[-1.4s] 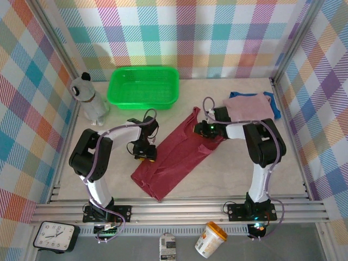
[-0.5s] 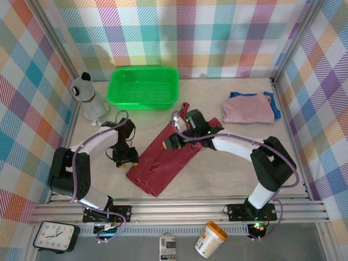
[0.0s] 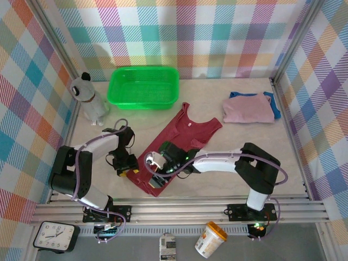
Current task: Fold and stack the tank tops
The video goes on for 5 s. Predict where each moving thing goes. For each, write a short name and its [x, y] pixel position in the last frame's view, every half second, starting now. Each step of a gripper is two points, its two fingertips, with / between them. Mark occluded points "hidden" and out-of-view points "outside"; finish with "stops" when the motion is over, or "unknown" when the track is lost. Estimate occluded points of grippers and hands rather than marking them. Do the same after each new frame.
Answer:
dark red tank top: [171, 151] [173, 148] [175, 146] [178, 143] [181, 138] [183, 134] [187, 133] [190, 132] stops
robot's left gripper: [126, 175]/[135, 172] [129, 175]/[134, 174] [130, 172]/[131, 172] [141, 149]/[141, 148] [158, 129]/[158, 129] [165, 124]/[165, 124] [172, 121]/[175, 120] [174, 112]/[181, 111] [162, 129]/[168, 128] [159, 136]/[165, 136] [159, 137]/[165, 137]
robot's right gripper: [151, 182]/[156, 173] [144, 193]/[146, 181] [145, 186]/[145, 185] [156, 167]/[156, 167] [177, 148]/[177, 147] [185, 142]/[185, 142] [190, 139]/[191, 139] [199, 137]/[203, 136] [189, 134]/[195, 132] [182, 136]/[190, 131] [186, 138]/[188, 137]

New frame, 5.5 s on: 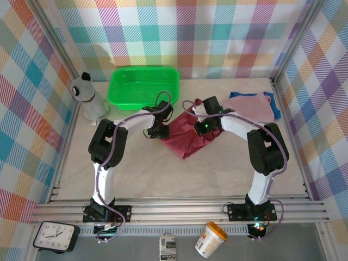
dark red tank top: [191, 130] [190, 131] [190, 131] [189, 129] [189, 129] [189, 129] [189, 129] [188, 130] [183, 133] [175, 138] [166, 143]
robot's left gripper: [158, 137]/[164, 137] [159, 134]/[165, 135] [180, 126]/[184, 126] [182, 122]/[186, 122] [177, 121]/[183, 122] [155, 131]/[163, 132] [155, 131]/[162, 131] [156, 132]/[159, 132] [145, 137]/[145, 137] [131, 139]/[131, 139] [146, 128]/[146, 128]
robot's right gripper: [196, 130]/[197, 129] [196, 130]/[201, 127] [191, 144]/[195, 144] [196, 149]/[199, 149] [189, 142]/[194, 141] [171, 152]/[177, 146] [170, 156]/[175, 146] [174, 151]/[175, 150] [166, 163]/[166, 162] [156, 167]/[156, 166] [171, 156]/[172, 155]

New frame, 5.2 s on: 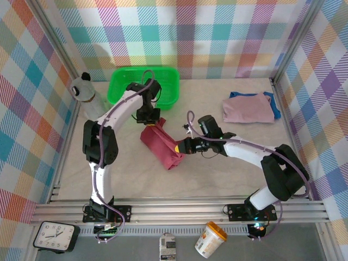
dark red tank top: [163, 145] [167, 143] [172, 141] [172, 141] [172, 141] [171, 140] [170, 140] stops
robot's left gripper: [151, 124]/[151, 124] [158, 122]/[160, 122] [160, 115]/[165, 115] [150, 119]/[158, 119] [146, 134]/[153, 134] [149, 137]/[156, 136] [150, 141]/[157, 140] [150, 142]/[156, 142] [149, 139]/[156, 138] [151, 131]/[158, 131] [150, 133]/[156, 133]
robot's right gripper: [176, 150]/[176, 150] [184, 145]/[185, 145] [189, 140]/[191, 141] [192, 139]/[198, 140] [185, 153]/[194, 156] [177, 150]/[186, 155] [174, 150]/[179, 154] [175, 149]/[175, 149] [176, 155]/[178, 157] [182, 147]/[186, 151] [171, 149]/[175, 152]

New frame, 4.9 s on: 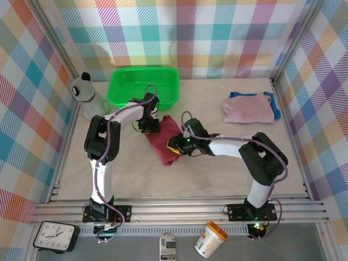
dark red tank top: [168, 140] [170, 145] [172, 148] [172, 148] [175, 145] [195, 131] [215, 117] [233, 106] [244, 108] [248, 108] [248, 109]
robot's left gripper: [150, 132]/[156, 132] [151, 145]/[157, 143] [146, 146]/[157, 143] [150, 142]/[160, 140] [158, 142]/[161, 142] [164, 143]/[164, 143] [187, 116]/[187, 116] [214, 104]/[214, 104] [219, 108]/[221, 108] [210, 105]/[218, 104] [207, 104]/[216, 104]
robot's right gripper: [168, 145]/[172, 148] [183, 149]/[188, 151] [192, 144]/[202, 146] [186, 150]/[196, 151] [184, 151]/[192, 150] [194, 144]/[195, 144] [221, 118]/[222, 118] [251, 100]/[253, 100] [262, 103]/[264, 103] [267, 102]/[272, 102] [258, 95]/[269, 97]

